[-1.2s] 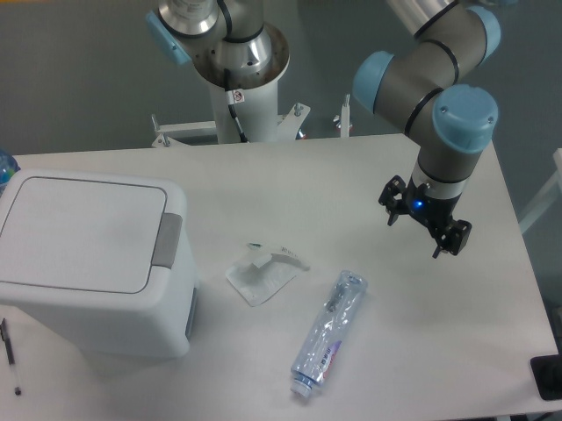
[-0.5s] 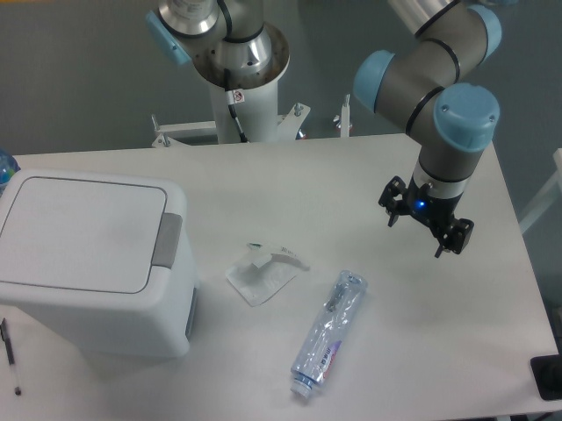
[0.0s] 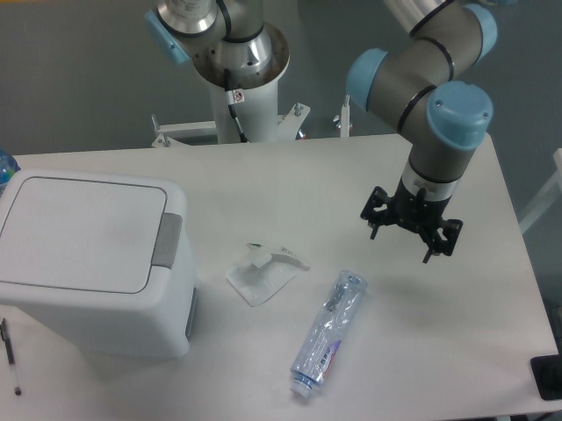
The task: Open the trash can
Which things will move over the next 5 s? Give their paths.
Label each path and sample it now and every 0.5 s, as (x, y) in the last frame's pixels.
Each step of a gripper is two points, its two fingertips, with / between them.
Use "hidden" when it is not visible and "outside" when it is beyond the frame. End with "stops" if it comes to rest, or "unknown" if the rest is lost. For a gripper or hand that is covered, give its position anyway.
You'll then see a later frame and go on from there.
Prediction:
white trash can lid: (82, 234) (82, 234) (82, 234) (82, 234) (82, 234) (82, 234) (82, 234) (82, 234) (81, 234) (80, 234) (48, 222)
gripper: (423, 260)/(374, 239) (405, 266)/(354, 250) (375, 277)/(323, 264) (342, 279)/(286, 266) (308, 291)/(248, 277) (259, 272)/(195, 251) (239, 266)/(176, 244) (238, 268)/(176, 247) stops

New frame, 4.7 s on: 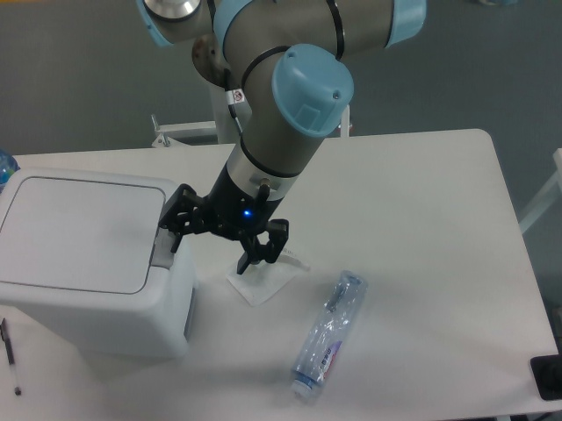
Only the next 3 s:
white trash can lid: (80, 234) (32, 215) (11, 207) stops
gripper: (236, 270)/(175, 251) (236, 270)/(175, 251) (240, 267)/(177, 247) (310, 270)/(243, 255) (399, 264)/(339, 241) (448, 258)/(393, 232) (468, 259)/(416, 232)

